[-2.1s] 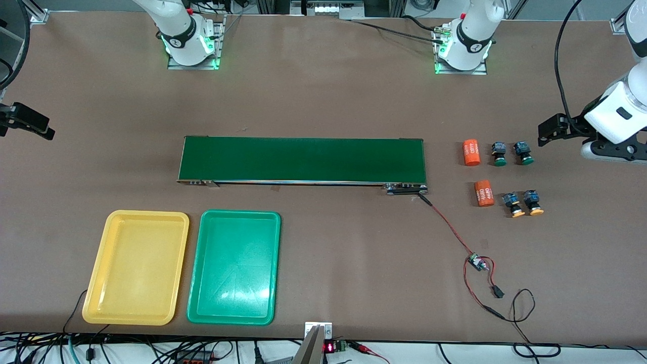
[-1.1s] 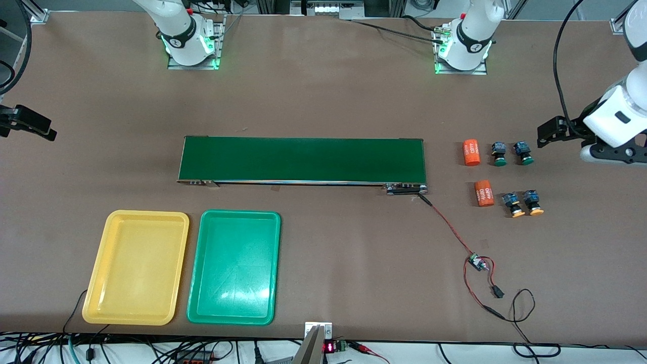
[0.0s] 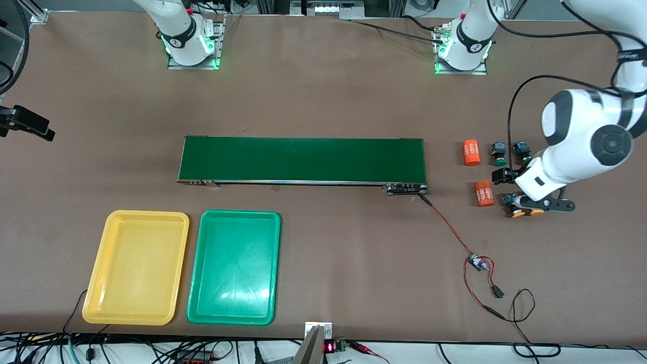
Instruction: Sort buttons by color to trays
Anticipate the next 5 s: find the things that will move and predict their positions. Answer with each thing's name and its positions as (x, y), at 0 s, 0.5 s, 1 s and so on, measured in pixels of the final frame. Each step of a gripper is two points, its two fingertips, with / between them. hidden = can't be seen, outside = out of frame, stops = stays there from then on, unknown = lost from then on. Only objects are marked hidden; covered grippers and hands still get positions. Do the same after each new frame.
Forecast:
orange cylinder: (484, 193) (484, 193) (484, 193) (487, 191) hidden hidden (396, 162) (393, 161) (388, 160) (382, 159) (377, 159)
robot's left gripper: (495, 182)/(526, 185) (479, 192)/(507, 195) (472, 193)/(498, 195) (478, 191)/(492, 192) (470, 177)/(485, 182) (432, 161)/(441, 174) (404, 160)/(406, 175) (399, 153)/(398, 170) (422, 157)/(428, 185) (475, 182)/(497, 205) (484, 191)/(512, 198)

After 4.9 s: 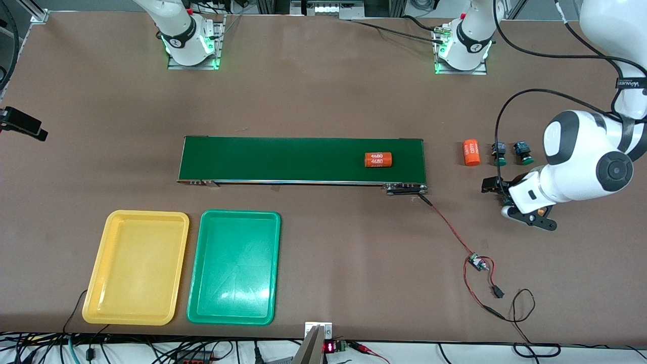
orange cylinder: (378, 159) (372, 158) (365, 158) (360, 158) (353, 158) (347, 158) (341, 158) (335, 158) (328, 158) (322, 158) (315, 157)
yellow push button: hidden (514, 205) (514, 205) (508, 204) (498, 203) (479, 195) hidden hidden (378, 161) (373, 161) (367, 161)
robot's left gripper: (484, 190)/(511, 199) (500, 199)/(529, 199) (505, 205)/(533, 201) (495, 204)/(514, 200) (497, 201)/(506, 199) (437, 173)/(447, 174) (386, 146)/(396, 147) (376, 152)/(386, 153) (376, 160)/(399, 159) (422, 174)/(453, 168) (499, 194)/(529, 188)

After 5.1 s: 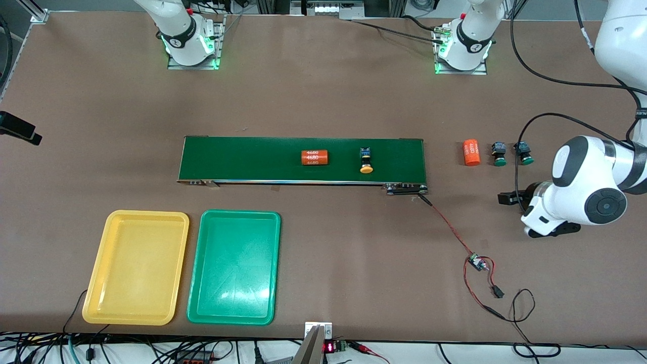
orange cylinder: (314, 157) (308, 157) (301, 157) (295, 157) (288, 157) (282, 157) (275, 157) (269, 157) (264, 157) hidden (248, 157)
yellow push button: (366, 161) (360, 161) (353, 160) (347, 160) (340, 160) (334, 160) (327, 160) (320, 160) (313, 160) (309, 160) hidden
yellow push button: hidden (533, 203) hidden hidden hidden hidden hidden (383, 162) (376, 162) (370, 162) (363, 162)
robot's left gripper: (502, 195)/(532, 190) (525, 200)/(553, 199) (523, 198)/(534, 198) (495, 187)/(505, 189) (417, 161)/(428, 163) (381, 152)/(391, 152) (388, 157)/(410, 157) (428, 151)/(459, 150) (455, 149)/(483, 149) (457, 150)/(481, 151) (465, 150)/(480, 151)
robot's right gripper: outside/(38, 141) (11, 136)/(53, 140) (12, 135)/(54, 139) (11, 136)/(53, 141) (13, 144)/(55, 148) (53, 161)/(92, 162) (132, 171)/(168, 171) (195, 171)/(228, 168) (248, 165)/(279, 162) (269, 158)/(299, 155) (285, 157)/(313, 154)

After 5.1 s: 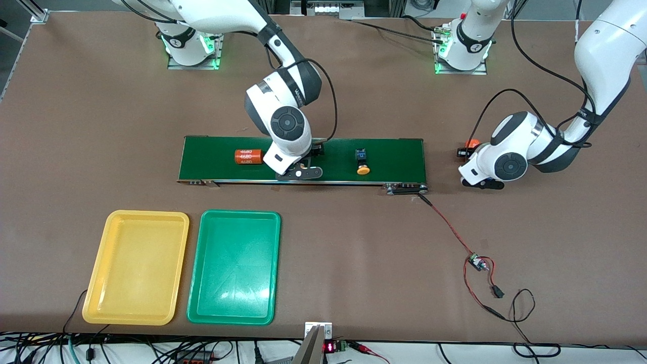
orange cylinder: (248, 157) (242, 156) (237, 156) (231, 156) (224, 156) (218, 156) hidden hidden hidden (191, 156) (187, 157)
orange cylinder: (471, 152) (462, 155) (434, 157) (403, 160) (395, 161) (393, 155) (387, 152) (380, 155) (372, 158) (367, 157) (360, 157)
yellow push button: hidden (299, 161) (280, 177) (213, 212) (146, 230) (124, 239) (119, 242) stops
yellow push button: (362, 162) (356, 162) (350, 162) (344, 162) (337, 162) (332, 162) (325, 162) (319, 161) (313, 161) (307, 161) hidden
robot's left gripper: (465, 150)/(479, 151) (453, 158)/(468, 157) (434, 158)/(446, 152) (394, 167)/(401, 155) (390, 174)/(395, 157) (409, 181)/(418, 153) (449, 177)/(472, 159) (471, 178)/(499, 170) (495, 182)/(523, 182) (497, 165)/(524, 166) (485, 148)/(510, 150)
robot's right gripper: (285, 158)/(312, 156) (288, 162)/(302, 161) (289, 173)/(298, 173) (206, 214)/(216, 217) (135, 235)/(145, 237) (115, 242)/(124, 244) (108, 246)/(134, 249) (137, 227)/(169, 226) (208, 195)/(240, 194) (261, 165)/(292, 166) (282, 161)/(311, 162)

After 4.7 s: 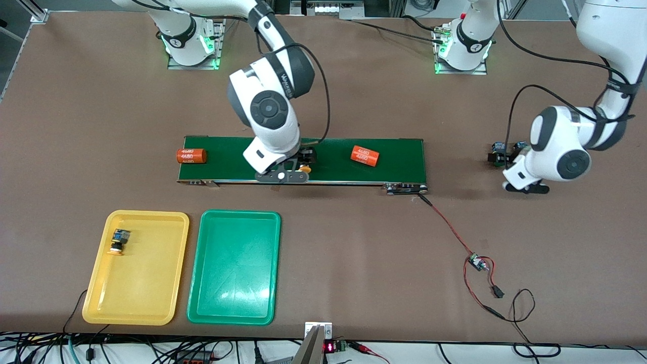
orange cylinder: (191, 156) (185, 158) (175, 160) (158, 173) (154, 177) hidden hidden hidden hidden (154, 177) (154, 177)
orange cylinder: (365, 156) (357, 158) (351, 158) (345, 159) (338, 158) (332, 158) (325, 158) (319, 158) (313, 158) (307, 157) (300, 157)
yellow push button: (305, 161) hidden (294, 161) (289, 163) (239, 195) (185, 225) (148, 247) (146, 255) stops
green push button: (499, 154) (499, 154) hidden (442, 159) (409, 154) (391, 155) (383, 158) (376, 158) (370, 158) (364, 158) (357, 158)
robot's left gripper: (491, 156)/(518, 158) (485, 149)/(503, 150) (496, 154)/(508, 155) (453, 158)/(465, 161) (401, 149)/(412, 152) (383, 151)/(397, 155) (413, 154)/(440, 158) (498, 163)/(525, 158) (512, 156)/(539, 153) (517, 156)/(544, 155) (515, 152)/(534, 151)
robot's right gripper: (275, 162)/(305, 163) (280, 160)/(308, 161) (279, 158)/(299, 161) (283, 161)/(293, 163) (238, 188)/(248, 192) (167, 223)/(178, 226) (139, 249)/(150, 250) (138, 252)/(160, 255) (122, 239)/(153, 244) (74, 225)/(109, 233) (82, 210)/(117, 216)

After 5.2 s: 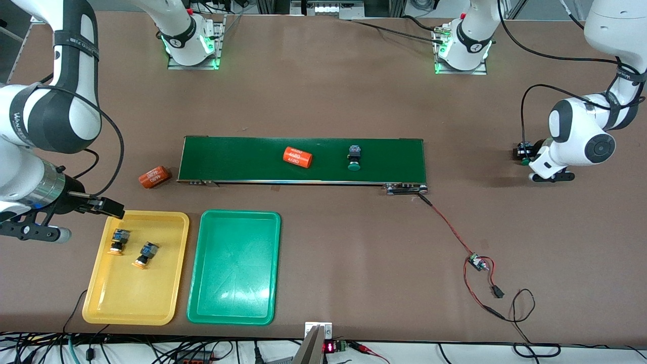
orange cylinder: (297, 157) (291, 157) (285, 157) (278, 157) (272, 157) (267, 157) (262, 157) hidden (248, 156) (242, 156) (237, 156)
green push button: (354, 158) (347, 158) (341, 158) (336, 158) (330, 158) (323, 158) (317, 158) (311, 158) hidden hidden hidden
green push button: (524, 153) (518, 158) (458, 159) (403, 156) (392, 160) (386, 160) (379, 160) (373, 159) (367, 159) (361, 159) (356, 159)
robot's left gripper: (517, 152)/(529, 152) (509, 155)/(521, 155) (446, 158)/(457, 158) (396, 153)/(407, 153) (384, 159)/(405, 160) (437, 159)/(467, 159) (504, 144)/(541, 145) (539, 149)/(580, 149) (542, 138)/(583, 138) stops
robot's right gripper: (85, 209)/(120, 215) (72, 189)/(108, 193) (85, 181)/(123, 182) (117, 179)/(152, 177) (146, 184)/(179, 181) (169, 183)/(202, 182) (221, 178)/(253, 176) (259, 165)/(289, 161) (280, 162)/(308, 160) (282, 163)/(307, 163) (292, 163)/(302, 164)

